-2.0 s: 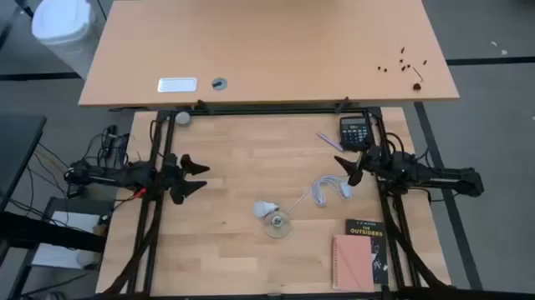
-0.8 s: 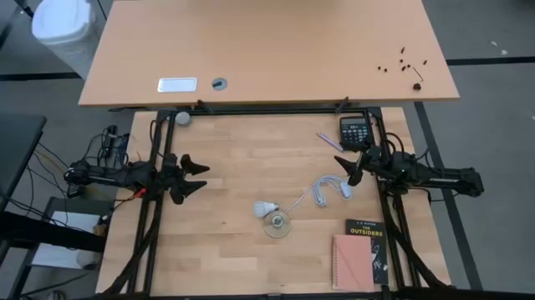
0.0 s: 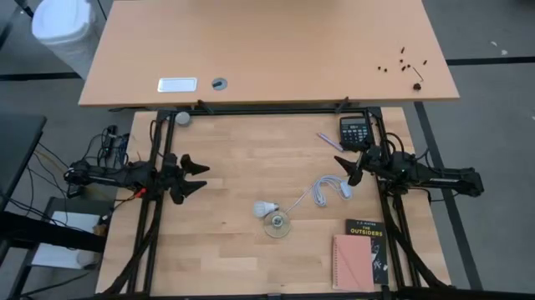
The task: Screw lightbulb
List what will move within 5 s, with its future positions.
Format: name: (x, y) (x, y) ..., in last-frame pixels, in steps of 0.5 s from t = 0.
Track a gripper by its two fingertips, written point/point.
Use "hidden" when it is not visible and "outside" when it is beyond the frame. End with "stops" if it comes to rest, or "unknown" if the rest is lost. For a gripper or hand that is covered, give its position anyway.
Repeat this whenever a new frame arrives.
robot's left gripper: (210, 169)/(207, 183) (210, 169)/(207, 183) (210, 169)/(207, 183) (209, 166)/(206, 180) (208, 164)/(205, 177) (208, 163)/(205, 178) (204, 156)/(201, 171) (205, 156)/(202, 175) (234, 160)/(235, 180) (243, 163)/(245, 184) (247, 176)/(248, 197)
robot's right gripper: (334, 156)/(339, 143) (334, 156)/(339, 143) (334, 156)/(339, 143) (334, 156)/(339, 143) (334, 156)/(339, 143) (335, 155)/(340, 142) (336, 153)/(341, 141) (330, 160)/(332, 148) (316, 166)/(318, 152) (296, 177)/(297, 161) (278, 185)/(278, 168)

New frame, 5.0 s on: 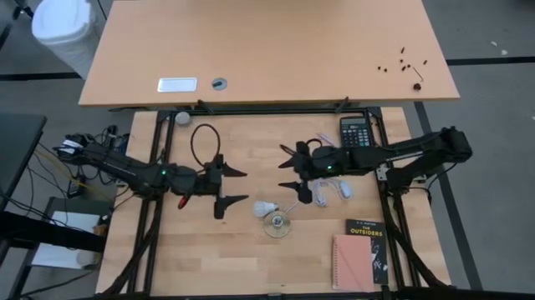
white light bulb: (265, 208) (265, 208) (265, 208) (265, 208) (265, 208) (265, 207) (263, 202) (262, 200) (262, 195) stops
robot's left gripper: (247, 176)/(248, 197) (240, 188)/(241, 208) (240, 191)/(241, 204) (247, 204)/(248, 214) (248, 206)/(250, 217) (249, 201)/(253, 216) (249, 194)/(253, 209) (250, 193)/(255, 208) (254, 189)/(259, 204) (257, 184)/(261, 200) (258, 182)/(260, 199)
robot's right gripper: (278, 185)/(278, 168) (271, 198)/(268, 182) (272, 206)/(269, 191) (278, 207)/(274, 192) (280, 210)/(277, 196) (275, 210)/(272, 196) (273, 202)/(271, 187) (272, 202)/(270, 187) (268, 198)/(267, 184) stops

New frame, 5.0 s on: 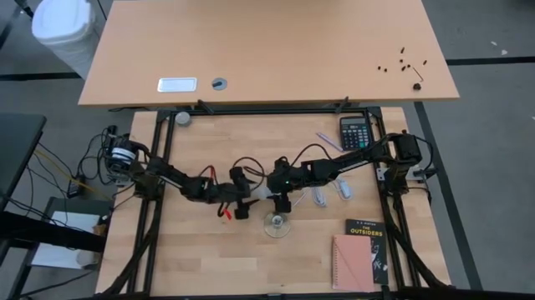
robot's right gripper: (267, 198)/(267, 184) (266, 198)/(267, 184) (272, 201)/(272, 187) (279, 202)/(280, 189) (277, 199)/(277, 191) (275, 198)/(276, 192) (272, 198)/(273, 192) (272, 198)/(272, 192) (274, 189)/(275, 183) (285, 210)/(285, 203) (288, 223)/(290, 210)

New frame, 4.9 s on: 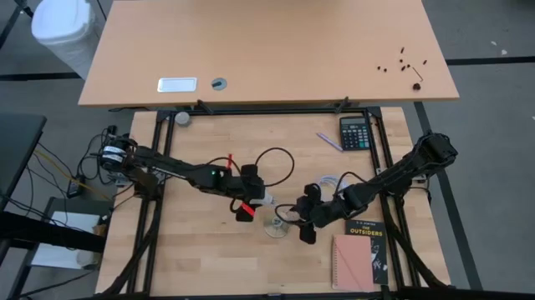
round lamp socket base: (277, 224) (276, 222) (272, 205) (270, 197) (270, 199) stops
robot's left gripper: (264, 188)/(262, 204) (259, 195)/(255, 211) (254, 191)/(250, 207) (255, 182)/(251, 198) (259, 180)/(255, 196) (260, 179)/(256, 195) (266, 179)/(262, 195) (273, 184)/(269, 200) (274, 180)/(270, 195) (274, 185)/(268, 200) (277, 187)/(269, 203)
robot's right gripper: (288, 222)/(290, 210) (281, 229)/(282, 215) (272, 205)/(276, 192) (271, 198)/(276, 185) (270, 191)/(275, 177) (270, 193)/(275, 179) (269, 190)/(274, 176) (274, 191)/(279, 178) (282, 194)/(287, 181) stops

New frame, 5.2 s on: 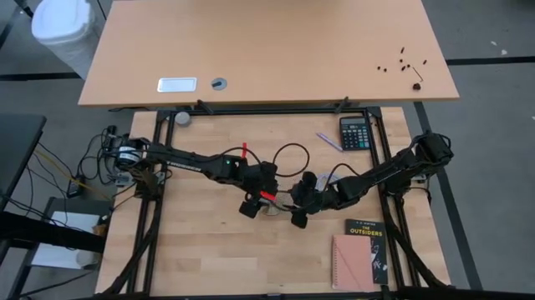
white light bulb: (267, 194) (267, 194) (269, 193) (269, 193) (269, 193) (270, 194) (268, 196) (262, 195) (258, 195) stops
round lamp socket base: (271, 203) (271, 203) (271, 203) (271, 203) (271, 203) (271, 204) (270, 205) (262, 205) (258, 205) stops
robot's left gripper: (276, 188)/(269, 204) (277, 187)/(270, 203) (275, 185)/(267, 201) (277, 186)/(269, 202) (274, 183)/(266, 199) (275, 187)/(267, 200) (274, 187)/(266, 201) (264, 187)/(255, 200) (257, 187)/(249, 200) (259, 190)/(251, 202) (261, 191)/(252, 203)
robot's right gripper: (283, 206)/(287, 192) (282, 207)/(286, 193) (283, 206)/(287, 192) (283, 202)/(288, 190) (280, 202)/(284, 190) (280, 203)/(284, 190) (278, 204)/(282, 192) (265, 203)/(269, 190) (260, 196)/(264, 183) stops

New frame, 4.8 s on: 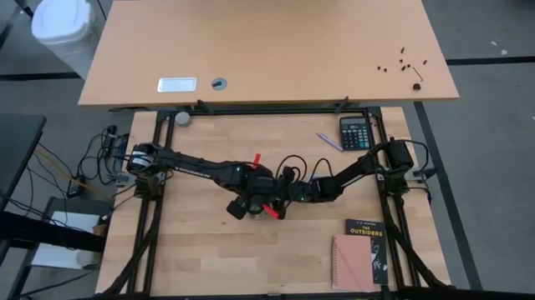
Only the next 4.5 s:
robot's left gripper: (261, 189)/(252, 202) (264, 193)/(255, 205) (265, 193)/(255, 205) (267, 195)/(255, 210) (264, 195)/(253, 211) (264, 194)/(253, 210) (260, 196)/(250, 211) (260, 195)/(250, 210) (257, 193)/(247, 209) (248, 187)/(239, 204)
robot's right gripper: (262, 196)/(266, 183) (271, 196)/(274, 182) (272, 207)/(275, 193) stops

